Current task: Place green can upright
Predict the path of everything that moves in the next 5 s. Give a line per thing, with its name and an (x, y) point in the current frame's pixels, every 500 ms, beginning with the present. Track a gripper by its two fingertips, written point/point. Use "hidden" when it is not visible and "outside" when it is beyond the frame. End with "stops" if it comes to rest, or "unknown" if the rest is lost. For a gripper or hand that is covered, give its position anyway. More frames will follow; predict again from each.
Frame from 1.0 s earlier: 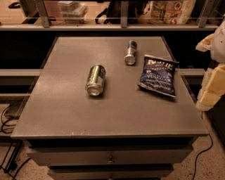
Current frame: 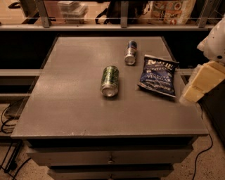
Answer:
green can: (110, 81) (108, 81) (103, 81) (99, 80) (97, 80) (97, 80) (99, 81) (98, 80) (98, 80) (97, 80) (96, 81)
robot gripper with yellow fingers: (184, 101)/(199, 48) (180, 100)/(197, 48) (159, 94)/(181, 48) (132, 84)/(159, 46) (102, 70)/(135, 42) (99, 69)/(134, 44) (91, 68)/(133, 50) (79, 67)/(123, 58) (71, 67)/(116, 64) (75, 71)/(114, 69) (86, 75)/(108, 74)

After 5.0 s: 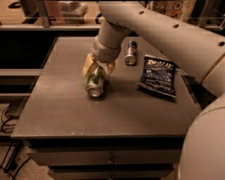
green can: (96, 81) (100, 78) (97, 73) (88, 64) (82, 57) (80, 55) (77, 56) (76, 63) (77, 67) (78, 69) (79, 71)
robot gripper with yellow fingers: (86, 75)/(108, 74) (90, 72)/(110, 70) (87, 67)/(105, 65) (78, 57)/(92, 54) (70, 50)/(82, 46) (67, 49)/(79, 42) (63, 52)/(73, 41) (63, 63)/(70, 46) (64, 70)/(70, 49) (66, 71)/(72, 49) (68, 74)/(74, 52)

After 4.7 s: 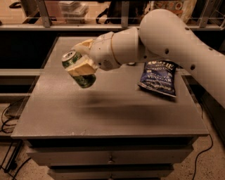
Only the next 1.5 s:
green can: (79, 69) (79, 73) (78, 76) (78, 79)
robot gripper with yellow fingers: (67, 71)/(73, 49) (68, 75)/(75, 53) (68, 79)/(76, 57) (69, 82)/(77, 59)

